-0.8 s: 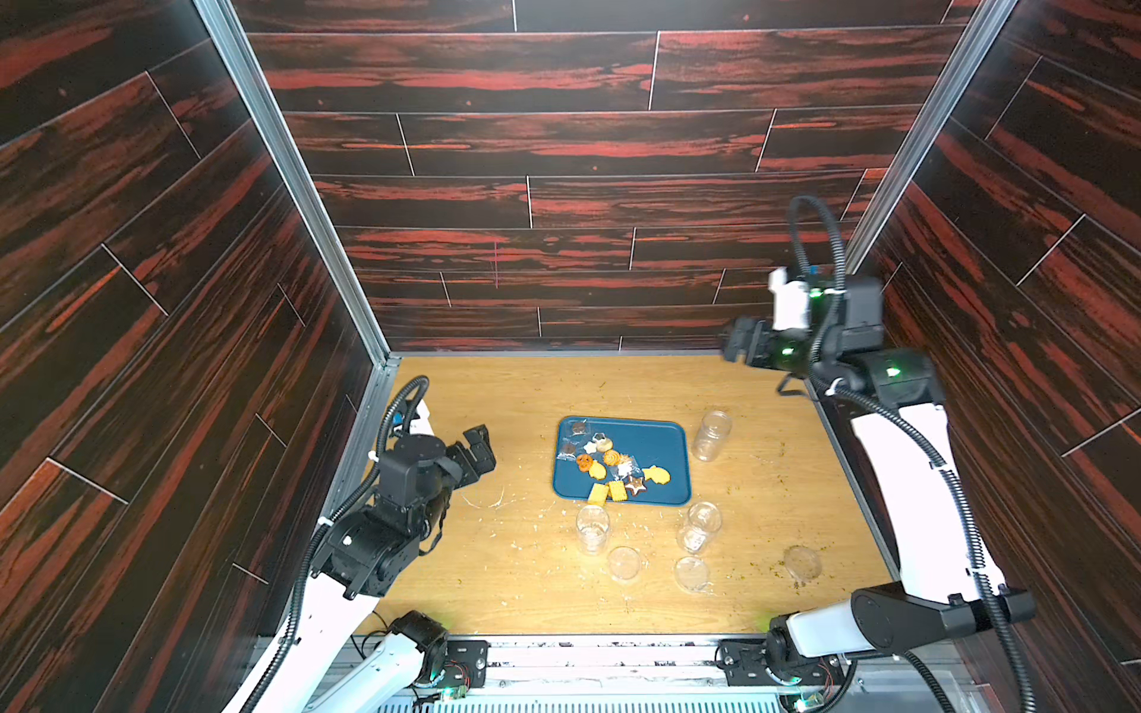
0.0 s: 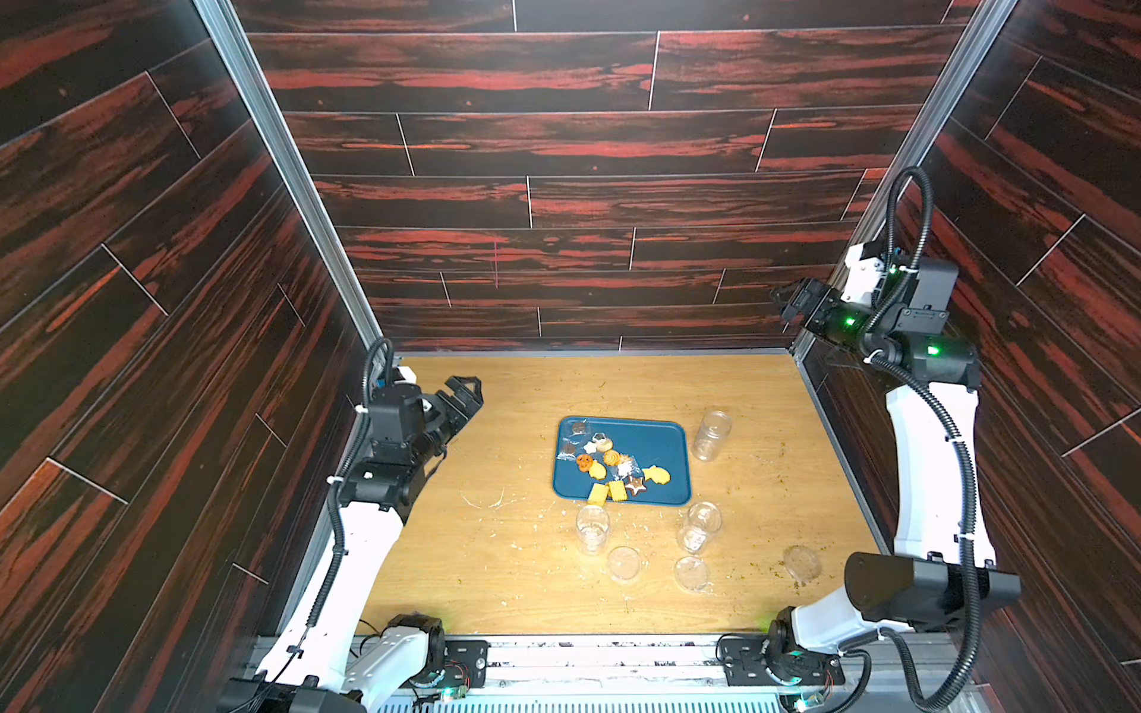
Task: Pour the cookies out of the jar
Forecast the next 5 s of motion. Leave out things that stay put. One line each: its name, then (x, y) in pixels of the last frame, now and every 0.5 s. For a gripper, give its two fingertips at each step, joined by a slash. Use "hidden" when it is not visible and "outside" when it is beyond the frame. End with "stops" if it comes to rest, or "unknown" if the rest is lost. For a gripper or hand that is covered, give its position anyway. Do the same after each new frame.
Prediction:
robot's left gripper: (451, 413)/(479, 381) (437, 400)/(467, 369) (430, 392)/(461, 360) (423, 397)/(455, 365) (410, 421)/(444, 390) (402, 422)/(439, 393) (400, 428)/(439, 402) (401, 439)/(442, 420) (404, 456)/(447, 443) stops
robot's right gripper: (775, 291)/(812, 313) (771, 293)/(810, 308) (798, 320)/(838, 340) (793, 367)/(836, 384) (775, 424)/(816, 440) (766, 425)/(803, 442) (754, 428)/(790, 442) (753, 427)/(790, 440) (752, 428)/(788, 441) (752, 427)/(788, 440) (741, 426)/(779, 435)

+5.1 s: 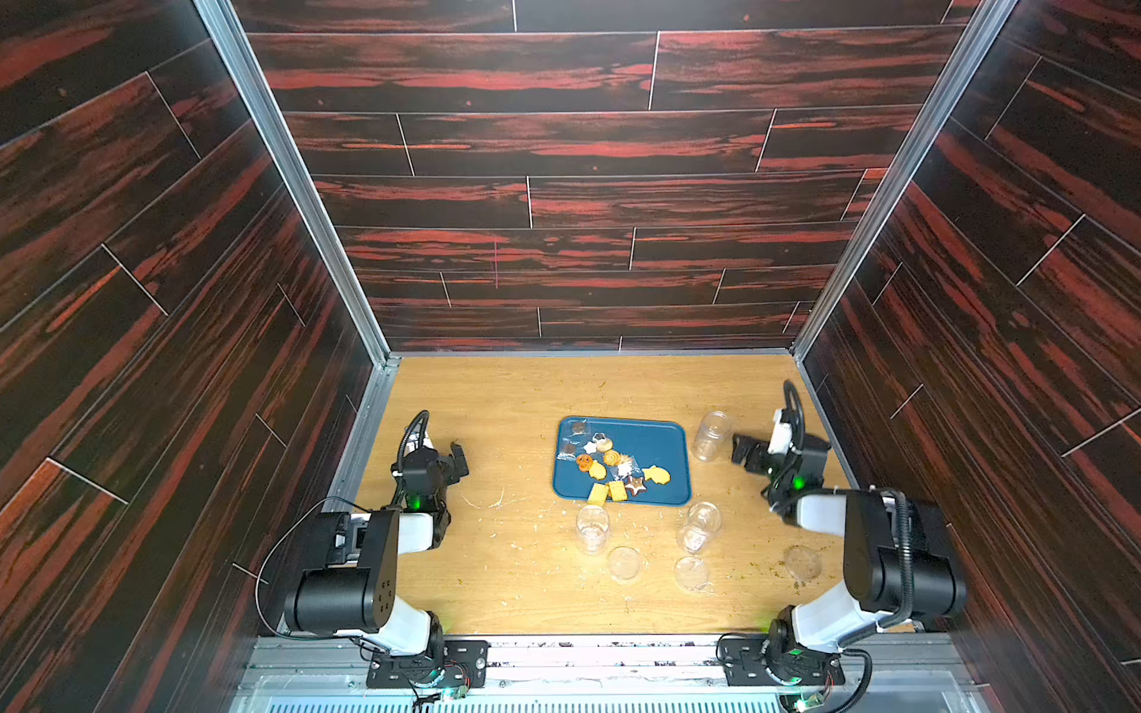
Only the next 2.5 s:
robot's right gripper: (736, 435)/(774, 442) (740, 458)/(782, 465) (745, 437)/(788, 443) (734, 440)/(774, 442) stops

